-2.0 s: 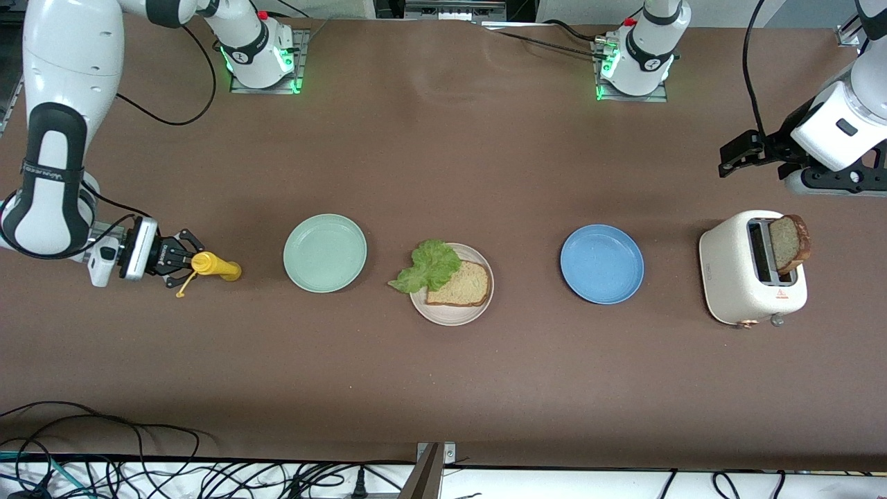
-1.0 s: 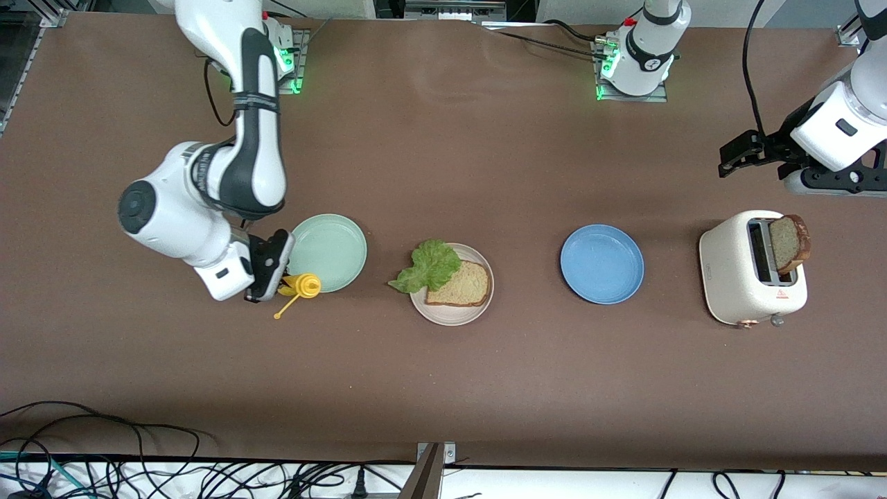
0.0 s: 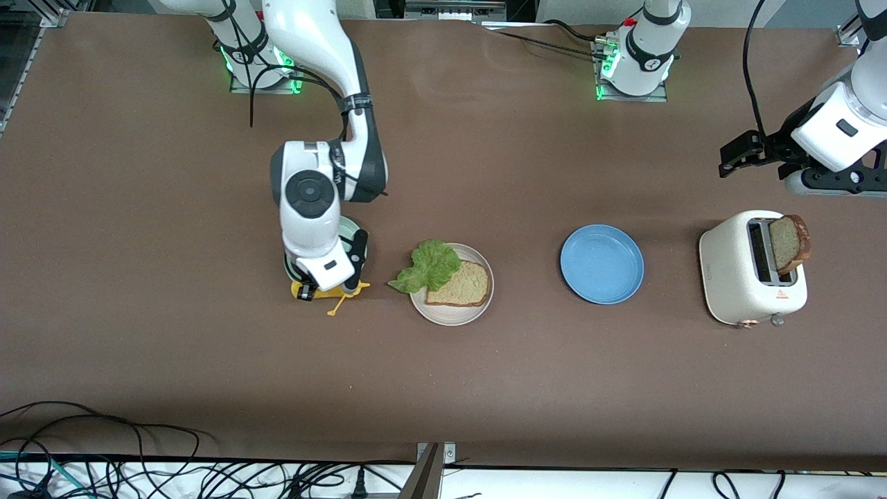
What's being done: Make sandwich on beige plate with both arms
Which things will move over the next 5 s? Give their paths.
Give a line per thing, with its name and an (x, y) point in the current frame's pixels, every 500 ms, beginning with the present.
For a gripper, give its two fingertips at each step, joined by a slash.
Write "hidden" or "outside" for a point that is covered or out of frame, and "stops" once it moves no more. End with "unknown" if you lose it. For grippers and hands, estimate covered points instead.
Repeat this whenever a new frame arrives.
yellow mustard bottle: (324, 290) (341, 285) (352, 284) (342, 288) (282, 288) (196, 272) (158, 254) (172, 254) (193, 258) (200, 262) (201, 263)
robot's left gripper: (721, 173)/(775, 175) (721, 173)/(775, 175) (721, 173)/(775, 175) (721, 173)/(775, 175) (721, 173)/(775, 175) (721, 173)/(775, 175) (721, 173)/(775, 175) (726, 177)/(781, 178) (796, 217)/(851, 215) (804, 244)/(853, 245) (777, 246)/(819, 248)
robot's right gripper: (310, 288)/(311, 284) (321, 286)/(322, 282) (340, 283)/(341, 279) (333, 288)/(333, 284) (267, 286)/(269, 282) (187, 267)/(189, 263) (159, 247)/(160, 243) (179, 247)/(180, 243) (201, 256)/(201, 252) (206, 262)/(206, 258) (207, 266)/(208, 262)

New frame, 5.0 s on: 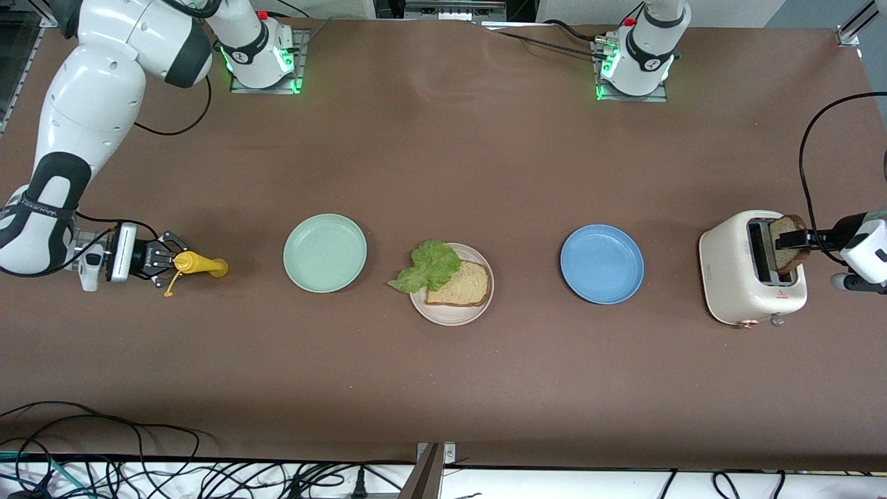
slice of brown bread: (787, 245) (785, 245) (789, 245) (800, 238) (760, 236) (653, 229) (566, 235) (484, 248) (451, 251) (449, 256) (451, 262)
robot's left gripper: (778, 246)/(820, 248) (779, 246)/(795, 246) (791, 247)/(797, 247) (809, 234)/(814, 235) (777, 228)/(782, 230) (663, 224)/(667, 225) (575, 233)/(578, 234) (495, 249)/(497, 249) (455, 251)/(458, 252) (457, 253)/(459, 255) (461, 260)/(466, 264)
robot's right gripper: (207, 266)/(208, 262) (206, 271)/(208, 258) (197, 282)/(203, 246) (163, 276)/(172, 240) (106, 284)/(121, 247) (71, 287)/(91, 251) (64, 293)/(93, 260) (86, 287)/(123, 266) (102, 275)/(142, 263) (112, 268)/(158, 264) (125, 255)/(169, 259)

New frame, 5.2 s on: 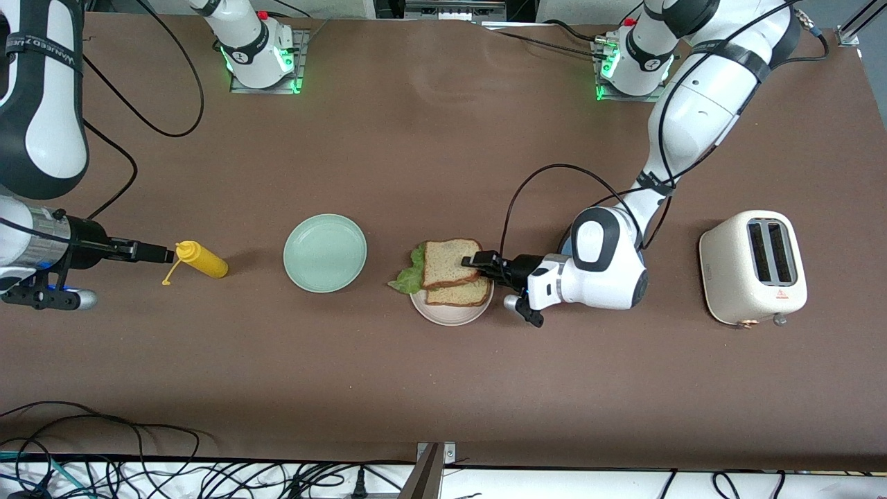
robot's left gripper: (462, 262)/(472, 270) (482, 263)/(503, 282) (525, 257)/(552, 277) (595, 246)/(636, 261) (672, 217)/(723, 227) (694, 181)/(750, 188) (695, 172)/(749, 178) (706, 173)/(761, 178) stops
robot's right gripper: (127, 253)/(169, 258) (124, 251)/(166, 252) (106, 245)/(151, 244) (104, 244)/(149, 242) (104, 244)/(149, 243) (102, 244)/(148, 243) (98, 243)/(146, 242) (98, 243)/(146, 242) (105, 241)/(152, 241) stops

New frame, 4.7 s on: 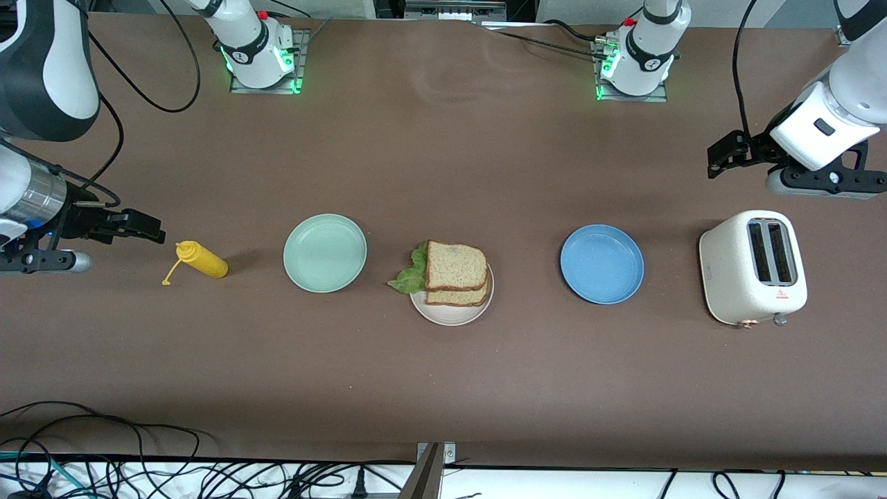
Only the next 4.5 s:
robot's right gripper: (112, 239)/(160, 239) (108, 239)/(157, 239) (112, 240)/(161, 239) (111, 242)/(161, 239) (108, 241)/(158, 239) (94, 241)/(144, 240) stops

